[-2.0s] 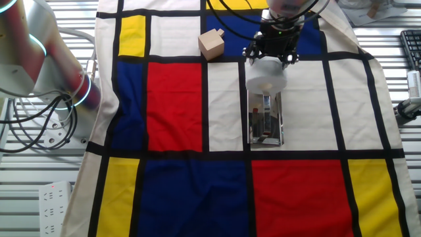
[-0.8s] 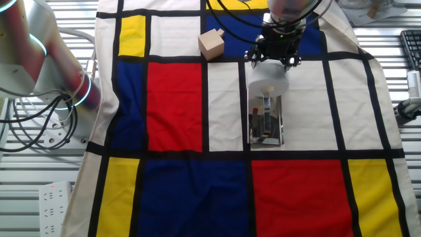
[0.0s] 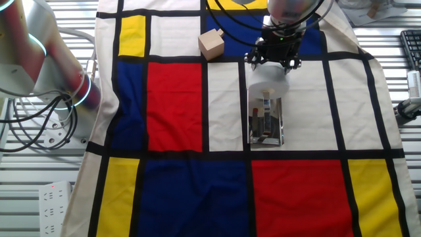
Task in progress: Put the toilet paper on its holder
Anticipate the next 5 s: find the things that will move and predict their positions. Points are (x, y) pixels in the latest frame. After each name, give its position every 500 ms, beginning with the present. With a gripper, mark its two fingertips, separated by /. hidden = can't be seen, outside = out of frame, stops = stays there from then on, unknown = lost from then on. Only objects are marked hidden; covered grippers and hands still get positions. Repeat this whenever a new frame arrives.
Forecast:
white toilet paper roll: (268, 80) (268, 81) (268, 82) (267, 83) (266, 85) (266, 87) (265, 89) (264, 92) stops
gripper: (255, 68)/(284, 72) (255, 70)/(284, 74) (254, 71)/(283, 75) (254, 71)/(282, 75) (253, 73)/(281, 77) (252, 75)/(281, 78) (251, 77)/(280, 81) stops

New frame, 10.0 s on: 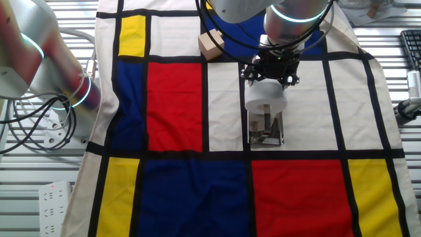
white toilet paper roll: (266, 96) (266, 96) (266, 96) (265, 96) (265, 95) (265, 96) (265, 98) (265, 99) (266, 101) (265, 104) (265, 107)
gripper: (252, 84)/(282, 88) (252, 83)/(281, 88) (252, 83)/(281, 88) (252, 83)/(281, 88) (252, 82)/(281, 89) (252, 82)/(281, 89) (252, 84)/(282, 89) (253, 87)/(282, 91) (252, 89)/(282, 94) (251, 93)/(281, 97) (251, 97)/(281, 101)

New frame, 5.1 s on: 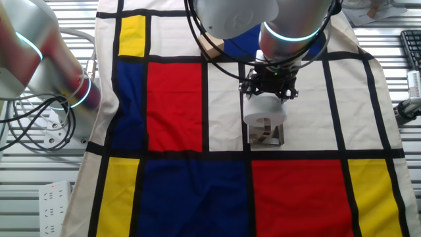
gripper: (251, 97)/(281, 101) (249, 100)/(280, 104) (250, 103)/(280, 107) (250, 105)/(280, 108) (251, 106)/(281, 109) (252, 106)/(282, 108) stops

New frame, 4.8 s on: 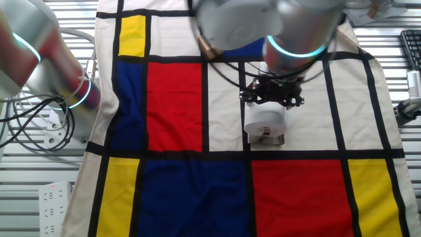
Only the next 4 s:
gripper: (252, 105)/(284, 108) (252, 104)/(285, 108) (252, 104)/(285, 108) (252, 104)/(285, 108) (252, 104)/(284, 108) (259, 85)/(295, 92) (264, 70)/(299, 84) (269, 62)/(291, 82) (269, 48)/(279, 74)

